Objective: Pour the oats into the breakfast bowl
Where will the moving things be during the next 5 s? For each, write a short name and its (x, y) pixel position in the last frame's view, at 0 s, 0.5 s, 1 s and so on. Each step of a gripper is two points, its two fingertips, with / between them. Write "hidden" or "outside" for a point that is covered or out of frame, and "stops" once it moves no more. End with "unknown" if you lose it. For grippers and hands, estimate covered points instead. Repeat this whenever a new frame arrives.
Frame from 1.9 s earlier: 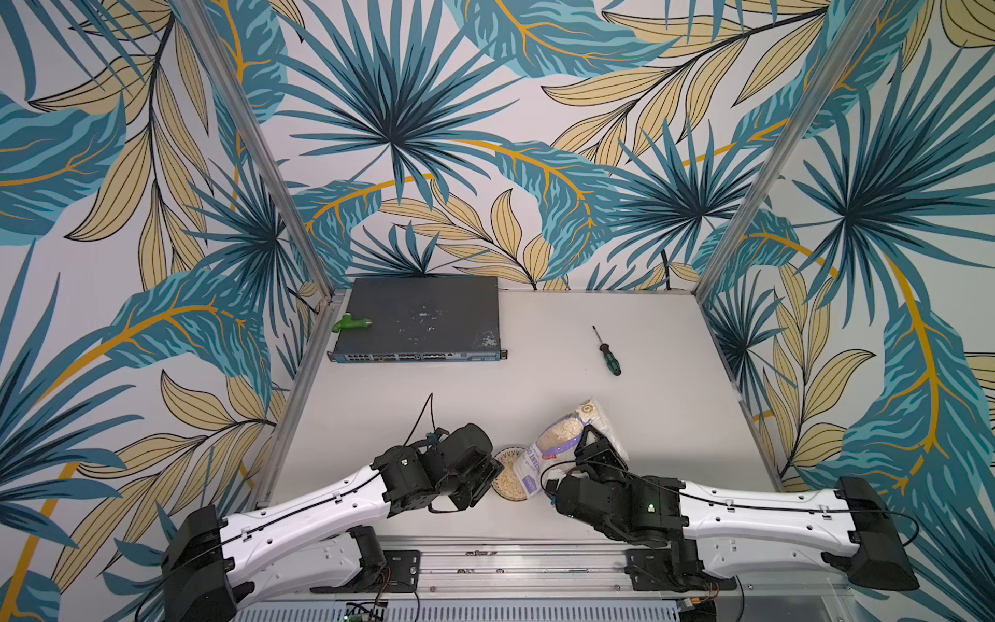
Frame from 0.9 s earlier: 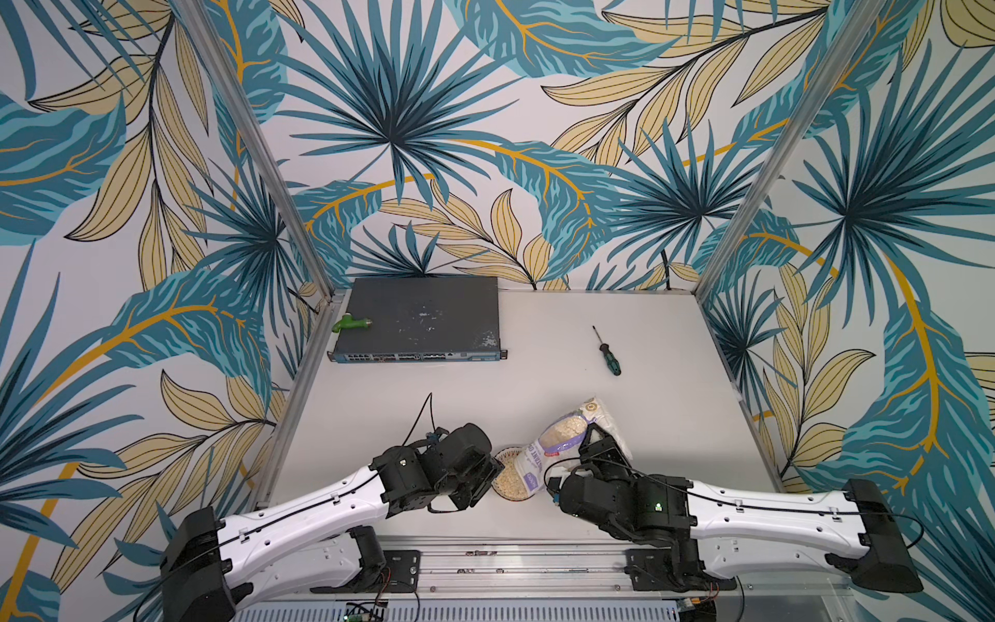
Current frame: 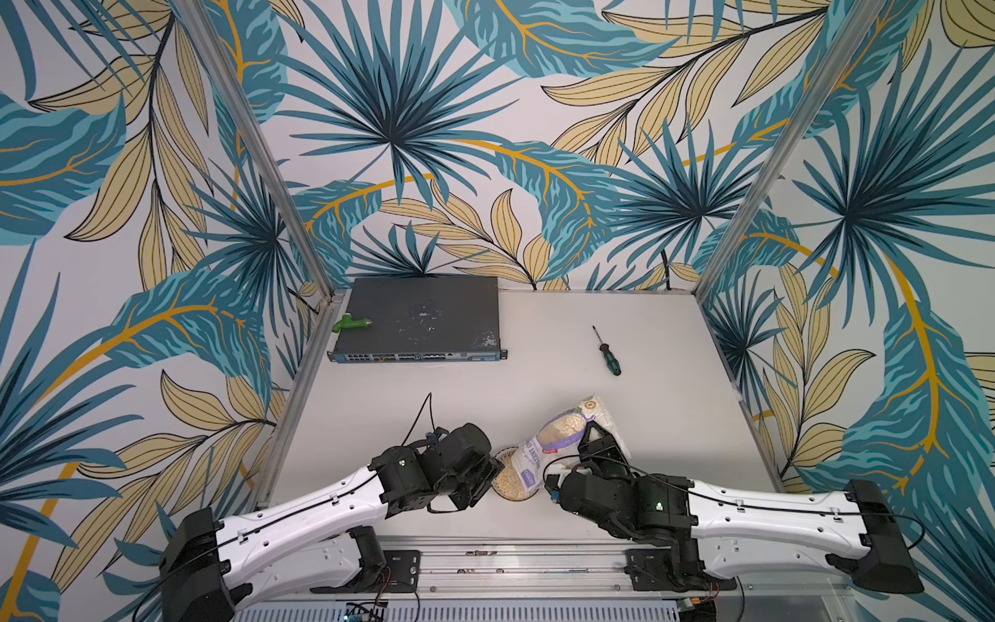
bag of oats: (569, 443) (571, 443) (573, 447) (574, 449) (574, 447) (574, 443) (571, 433) (584, 419) (608, 403) (614, 390) (590, 386)
robot's left gripper: (490, 484)/(503, 466) (489, 484)/(502, 466) (489, 484)/(502, 466) (490, 470)/(504, 450) (484, 457)/(500, 434) (487, 444)/(503, 419) (487, 425)/(501, 397) (474, 412)/(493, 381) (473, 418)/(493, 388) (476, 428)/(497, 398) (463, 445)/(491, 417)
robot's right gripper: (600, 438)/(591, 423) (604, 443)/(596, 427) (604, 452)/(600, 435) (607, 458)/(607, 440) (606, 456)/(610, 437) (601, 454)/(609, 436) (593, 448)/(605, 430) (588, 432)/(608, 416) (593, 429)/(614, 419) (598, 409)/(617, 409) (573, 423)/(591, 421)

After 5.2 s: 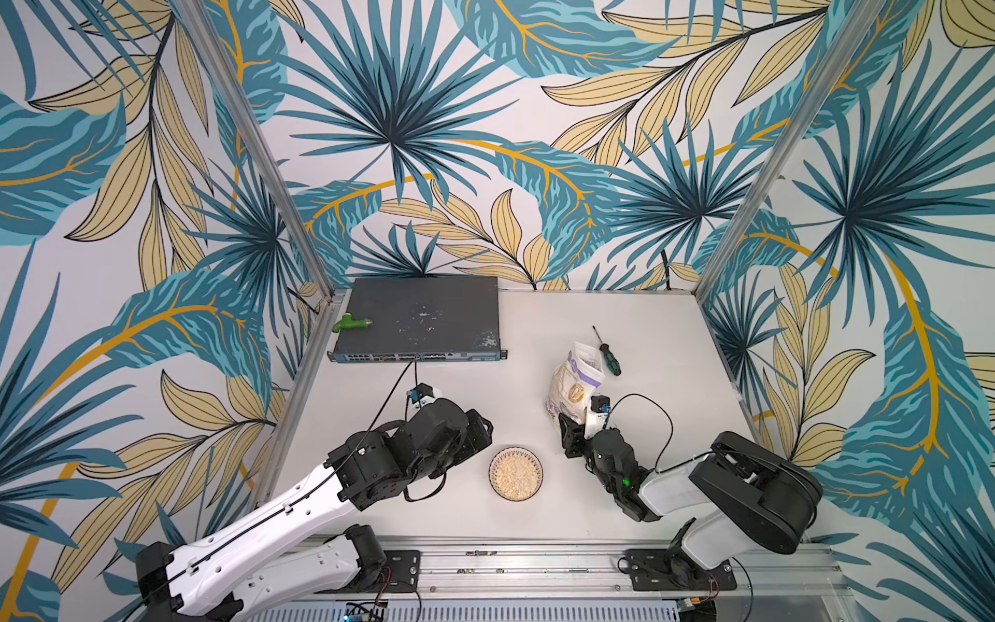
robot's left gripper: (457, 448)/(491, 426) (451, 453)/(492, 443) (453, 454)/(494, 445) (458, 446)/(500, 443) (469, 431)/(512, 433) (464, 436)/(506, 436) stops
robot's right gripper: (561, 415)/(578, 414) (557, 412)/(574, 412) (553, 424)/(580, 423) (563, 410)/(596, 406) (581, 385)/(615, 382) (572, 377)/(605, 372) (571, 386)/(584, 383) (567, 385)/(591, 380) (569, 375)/(571, 374) (558, 364)/(588, 358) (566, 356)/(568, 356)

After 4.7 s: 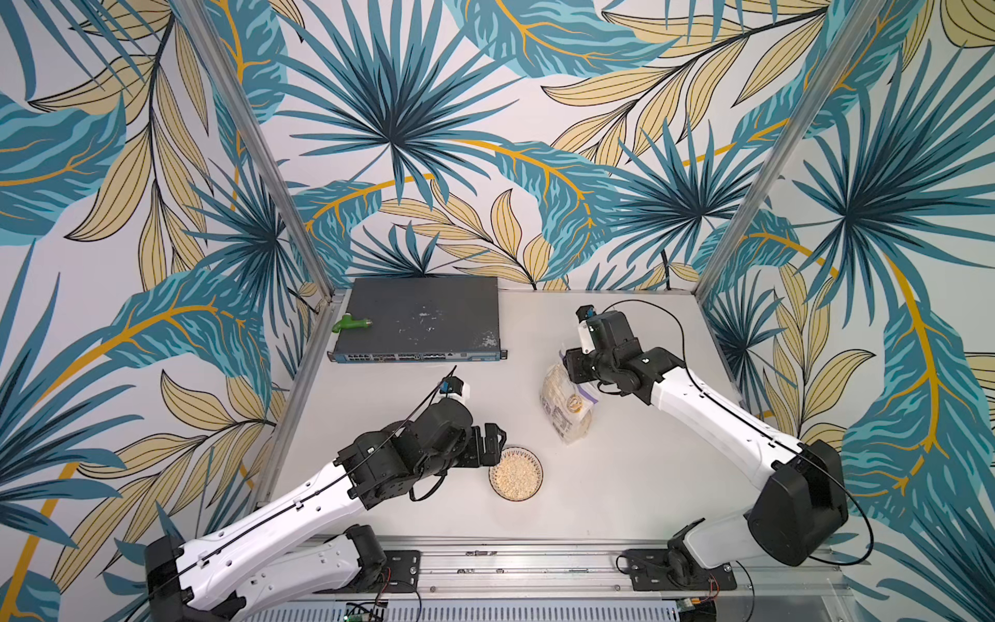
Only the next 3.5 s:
robot's left gripper: (463, 437)/(505, 436) (462, 437)/(504, 436) (468, 437)/(509, 437) (437, 413)/(480, 417) (405, 395)/(455, 396) (375, 381)/(423, 378) (359, 386)/(401, 380) (370, 374)/(410, 373)
robot's right gripper: (564, 361)/(582, 358) (553, 349)/(580, 344) (558, 341)/(562, 340) (563, 350)/(599, 343) (575, 385)/(584, 383) (612, 381)/(651, 380) (661, 369)/(706, 381) (650, 373)/(691, 379)

